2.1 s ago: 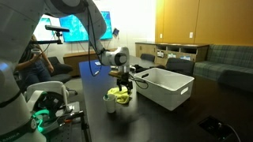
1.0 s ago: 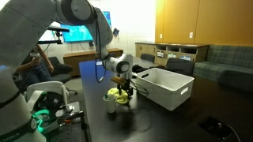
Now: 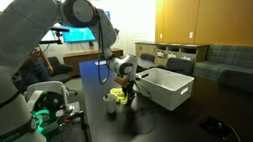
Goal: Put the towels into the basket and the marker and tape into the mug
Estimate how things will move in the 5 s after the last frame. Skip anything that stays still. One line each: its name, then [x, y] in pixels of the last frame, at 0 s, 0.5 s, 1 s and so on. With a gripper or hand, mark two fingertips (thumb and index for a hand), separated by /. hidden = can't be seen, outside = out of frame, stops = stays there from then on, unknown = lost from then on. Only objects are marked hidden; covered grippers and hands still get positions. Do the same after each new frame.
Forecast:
yellow towel: [120, 96] [124, 96] [130, 98] [138, 102] [147, 106] [142, 90] [137, 74] [136, 63] [144, 60] [156, 59] [157, 69]
black and orange tape roll: hidden hidden hidden hidden hidden [146, 125] [144, 125] [141, 126] [138, 126] [136, 127] [136, 127]
human hand on the left: [36, 51]/[40, 52] [36, 52]/[41, 52] [34, 49]/[39, 50] [35, 41]/[40, 42] [39, 30]/[44, 31] [45, 26]/[50, 27] [54, 29]/[58, 29] [63, 34]/[67, 34] [69, 35]/[73, 36] [74, 39]/[77, 41] [74, 41]/[77, 42]
human hand on the right: [49, 71]/[51, 73] [50, 72]/[52, 74] [50, 72]/[52, 74] [50, 73]/[52, 75] [50, 73]/[52, 76] [52, 73]/[54, 75] [54, 73]/[56, 75] [56, 72]/[58, 74] [55, 72]/[57, 74] stops
gripper: [129, 100]/[126, 98] [129, 97]/[128, 97] [134, 99]/[133, 98] [143, 104]/[143, 103] [145, 97]/[145, 97] [141, 73]/[141, 72] [132, 53]/[133, 53] [134, 44]/[134, 44] [145, 42]/[145, 42] [157, 42]/[157, 42] [159, 45]/[159, 45]

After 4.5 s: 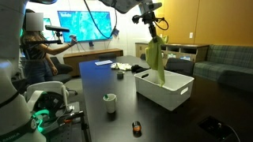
yellow towel: [156, 59] [157, 68] [158, 77] [157, 85] stops
human hand on the left: [74, 39]/[77, 41] [74, 41]/[77, 42] [74, 42]/[77, 44] [70, 43]/[74, 44] outside outside outside outside outside outside outside
gripper: [156, 42]/[156, 42] [159, 45]/[159, 45] [158, 47]/[158, 47] [159, 53]/[156, 51] [165, 56]/[159, 55] [166, 62]/[161, 59] [158, 74]/[155, 69] [144, 90]/[145, 82] [121, 106]/[126, 97] [109, 114]/[117, 103] [111, 112]/[121, 103]

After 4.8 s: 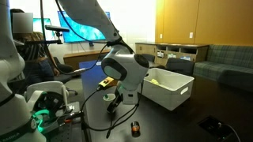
gripper: [110, 112]/[119, 102] [112, 113]/[124, 106] [115, 115]/[129, 111] [119, 112]/[134, 112] [118, 114]/[133, 116] [119, 115]/[133, 118] [119, 115]/[134, 118] [121, 118]/[135, 120] [123, 119]/[138, 122] [124, 121]/[139, 123] [125, 123]/[140, 125]

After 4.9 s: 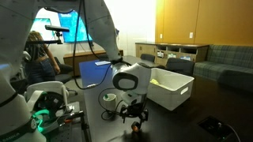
black and orange tape roll: [136, 127] [137, 126] [138, 126] [139, 126] [139, 126] [144, 126] [149, 125] [154, 124] [156, 123] [158, 123] [158, 122]
gripper: [124, 123]/[140, 125] [127, 124]/[142, 126] [132, 127]/[147, 129] [134, 130]/[150, 132] [134, 130]/[150, 132] [138, 132]/[149, 133] [141, 133]/[144, 134] [141, 133]/[143, 133] [141, 128]/[148, 127] [142, 122]/[156, 118] [141, 114]/[155, 113]

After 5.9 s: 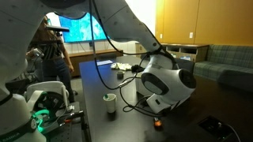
human hand on the left: [33, 50]/[36, 54] [34, 53]/[37, 55] [30, 52]/[33, 54] [30, 51]/[34, 53] [30, 50]/[33, 52] outside outside [31, 48]/[34, 51] [33, 49]/[37, 52] [35, 53]/[40, 55] [36, 57]/[40, 59]
human hand on the right: [70, 71]/[72, 73] [68, 71]/[70, 74] [67, 71]/[69, 74] [67, 71]/[69, 74] [68, 72]/[70, 74] [72, 71]/[74, 73] [74, 71]/[75, 73] [65, 72]/[67, 74] [59, 72]/[62, 75] [57, 72]/[60, 75] [57, 72]/[59, 75]
gripper: [143, 108]/[157, 111] [145, 103]/[159, 106] [140, 106]/[154, 109] [137, 110]/[151, 115] [136, 110]/[151, 116] [133, 106]/[145, 114] [134, 101]/[145, 111] [138, 104]/[152, 110] [137, 106]/[151, 108] [134, 106]/[145, 105] [137, 107]/[145, 103]

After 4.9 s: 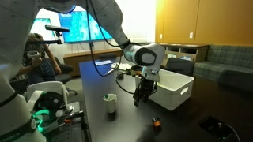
human hand on the left: [37, 56]/[42, 58] [34, 59]/[38, 62] [37, 61]/[41, 63] [38, 61]/[42, 63] [36, 60]/[41, 61] [35, 58]/[40, 60] [36, 57]/[41, 59] [36, 57]/[40, 59] [34, 58]/[39, 60] [33, 59]/[37, 61] [33, 59]/[36, 61]
gripper: [136, 106]/[144, 103] [143, 117]/[146, 112] [155, 125]/[151, 118] [168, 121]/[158, 115] [174, 114]/[161, 110] [167, 113]/[153, 108] [156, 115]/[145, 105] [157, 114]/[150, 102] [159, 118]/[154, 106] [159, 122]/[154, 110] [160, 127]/[155, 115]

